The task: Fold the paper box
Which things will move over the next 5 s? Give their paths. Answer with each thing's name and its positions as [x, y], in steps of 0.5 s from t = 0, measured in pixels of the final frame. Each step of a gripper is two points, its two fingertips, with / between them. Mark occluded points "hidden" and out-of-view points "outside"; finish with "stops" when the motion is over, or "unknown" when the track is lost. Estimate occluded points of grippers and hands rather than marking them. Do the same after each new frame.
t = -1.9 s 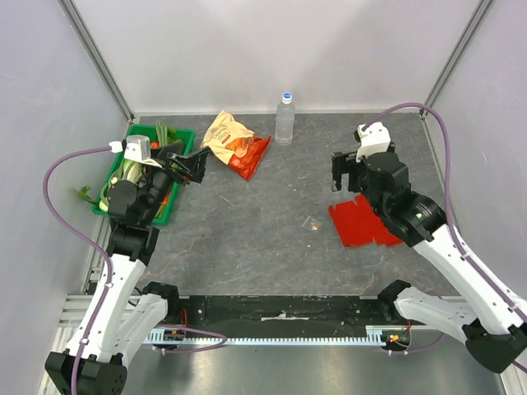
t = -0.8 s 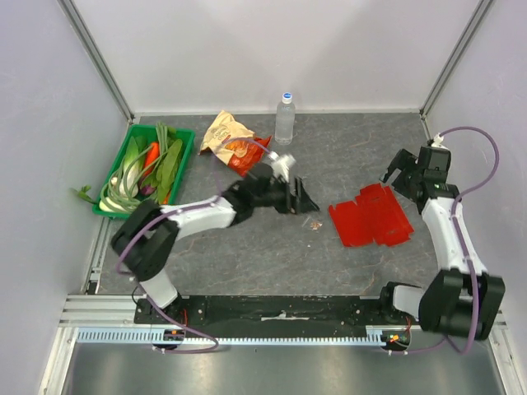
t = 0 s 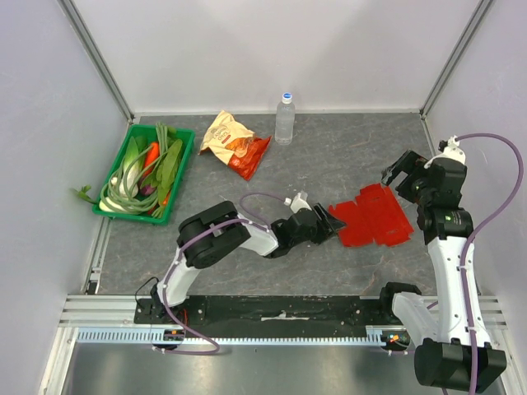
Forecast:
red paper box: [371, 217] [375, 216] [309, 190] [277, 196] [277, 211] [267, 234] [268, 239] stops
robot's left gripper: [336, 231]/[345, 224] [349, 216]/[349, 216] [268, 167]/[268, 167] [243, 199]/[243, 199] [221, 191]/[239, 198] [261, 191]/[270, 207] [272, 205]/[272, 205] [268, 204]/[268, 204] [274, 172]/[276, 179] [281, 190]/[281, 191] [281, 196]/[282, 198]
robot's right gripper: [385, 171]/[409, 185] [385, 173]/[410, 185] [359, 158]/[381, 157] [293, 174]/[297, 169] [293, 184]/[293, 184] [277, 205]/[277, 205] [276, 213]/[276, 210] [286, 215]/[286, 215] [287, 221]/[287, 221] [283, 217]/[283, 217] [282, 215]/[282, 215]

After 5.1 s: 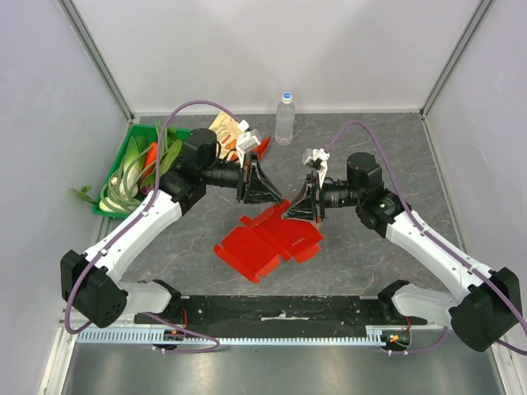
red paper box: [268, 241] [267, 246] [266, 249] [266, 248] [267, 244] [270, 241] [271, 240] [275, 241] [276, 240] [281, 238] [281, 237]
robot's left gripper: [282, 197]/[282, 200] [283, 203]/[283, 205] [283, 201]/[283, 208] [282, 205]/[282, 205] [235, 187]/[242, 194] [246, 210]/[247, 215] [248, 216]/[249, 219] [254, 223]/[254, 227] [254, 225]/[253, 232] [259, 230]/[259, 230] [249, 216]/[254, 224]

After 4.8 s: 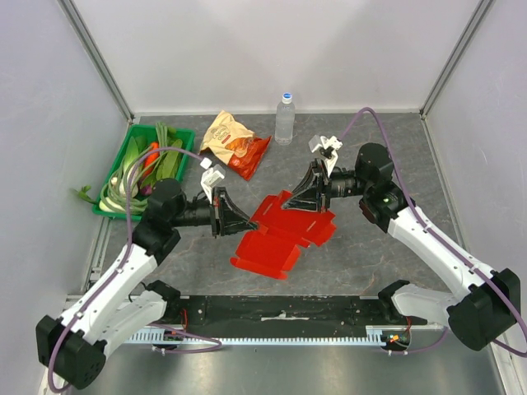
red paper box: [281, 235] [280, 241] [281, 245] [279, 244] [277, 244] [268, 229] [266, 227] [265, 226] [265, 226] [264, 225] [269, 229]
robot's left gripper: [258, 224]/[258, 224] [226, 207]/[237, 216] [243, 215]/[252, 219] [249, 213]/[255, 216] [252, 212]/[252, 212] [238, 207]/[238, 207] [237, 204]/[237, 204] [236, 203]/[236, 203] [237, 204]/[237, 204] [236, 204]/[236, 204] [211, 216]/[223, 215]
robot's right gripper: [282, 205]/[282, 205] [276, 217]/[276, 217] [267, 219]/[267, 219] [265, 220]/[265, 220] [262, 219]/[262, 219] [271, 188]/[294, 188] [267, 184]/[276, 195] [259, 189]/[263, 197] [258, 194]/[260, 199] [257, 197]/[257, 197] [263, 208]/[263, 208]

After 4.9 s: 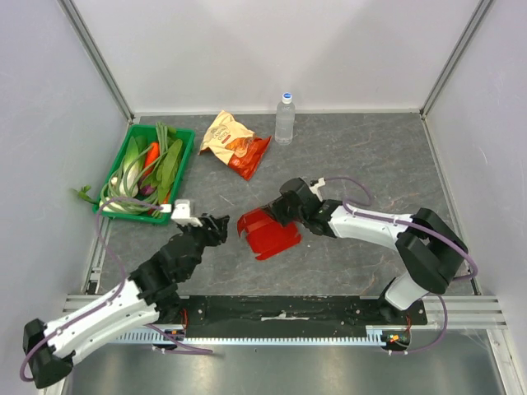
robot's left gripper: [213, 216]/[227, 215] [217, 232]/[226, 231] [235, 224]/[240, 224] [241, 223]/[248, 225] [243, 226]/[249, 228] [242, 230]/[250, 232] [242, 229]/[253, 233] [245, 220]/[250, 221] [246, 215]/[246, 215] [246, 216]/[247, 216] [231, 223]/[242, 224]
robot's right gripper: [263, 208]/[263, 208] [263, 209]/[263, 209] [263, 209]/[263, 209] [264, 209]/[264, 209] [266, 212]/[266, 212] [266, 214]/[266, 214] [265, 215]/[265, 215] [264, 215]/[264, 215] [264, 217]/[264, 217] [263, 219]/[263, 219] [263, 222]/[263, 222]

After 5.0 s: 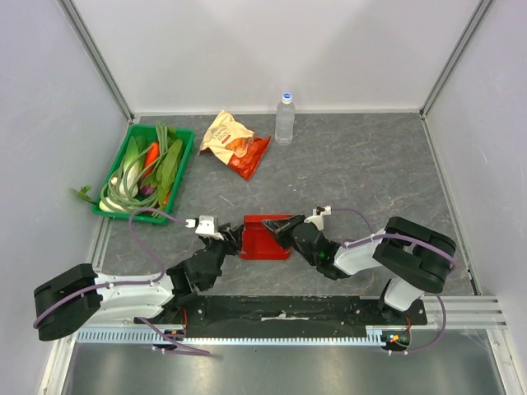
robot's left gripper: [231, 223]/[241, 224] [231, 225]/[250, 226] [218, 222]/[236, 220] [228, 205]/[245, 205] [236, 221]/[249, 223] [237, 225]/[246, 227] [241, 219]/[246, 220] [243, 218]/[249, 220] [246, 218]/[247, 218] stops
robot's right gripper: [263, 222]/[263, 222] [262, 222]/[262, 223] [257, 211]/[268, 221] [279, 221]/[298, 216] [293, 224]/[308, 217] [291, 214]/[299, 212] [280, 213]/[289, 214] [280, 214]/[289, 215] [280, 214]/[288, 215] [280, 218]/[286, 220] [281, 219]/[281, 219]

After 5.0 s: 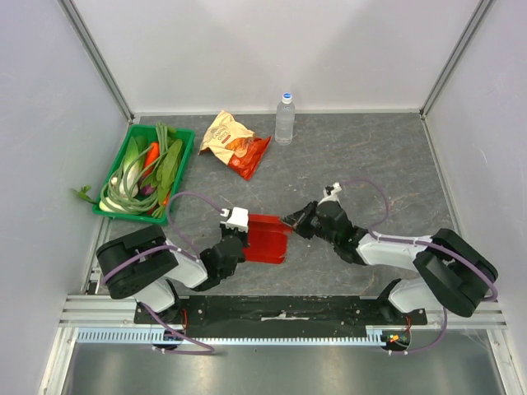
robot's right gripper: [282, 219]/[282, 219] [278, 212]/[282, 220] [290, 235]/[293, 235] [287, 230]/[293, 231] [286, 231]/[291, 231] [284, 229]/[288, 230] [275, 229]/[277, 229] [274, 230]/[280, 231] [281, 244]/[281, 244] [288, 239]/[291, 238] [291, 214]/[295, 210]

